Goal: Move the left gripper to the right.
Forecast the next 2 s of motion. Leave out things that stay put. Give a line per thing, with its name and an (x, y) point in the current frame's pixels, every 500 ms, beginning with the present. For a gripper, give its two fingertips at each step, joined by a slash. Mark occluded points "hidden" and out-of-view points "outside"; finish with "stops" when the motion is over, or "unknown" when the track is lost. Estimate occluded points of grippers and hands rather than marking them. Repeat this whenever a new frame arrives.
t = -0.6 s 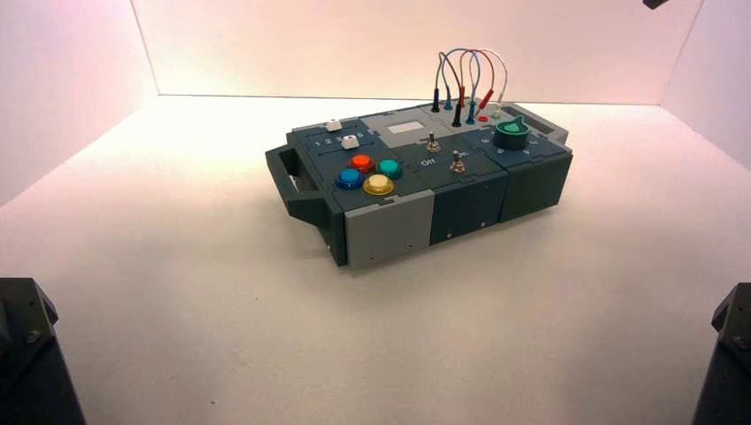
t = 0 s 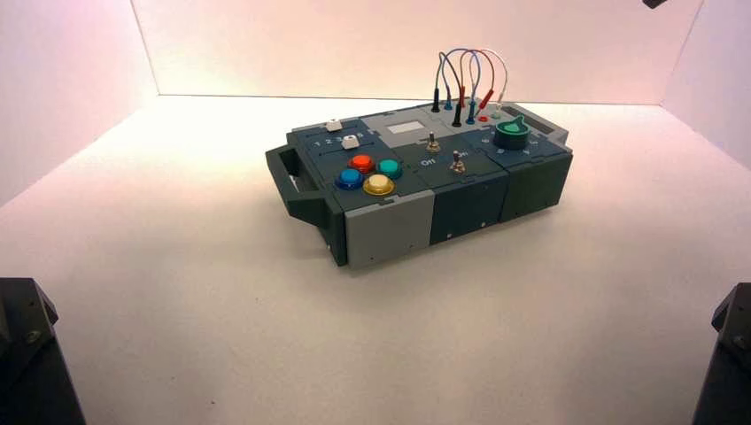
robot's left gripper: outside outside outside (435, 16)/(435, 16) (444, 15)/(444, 15)

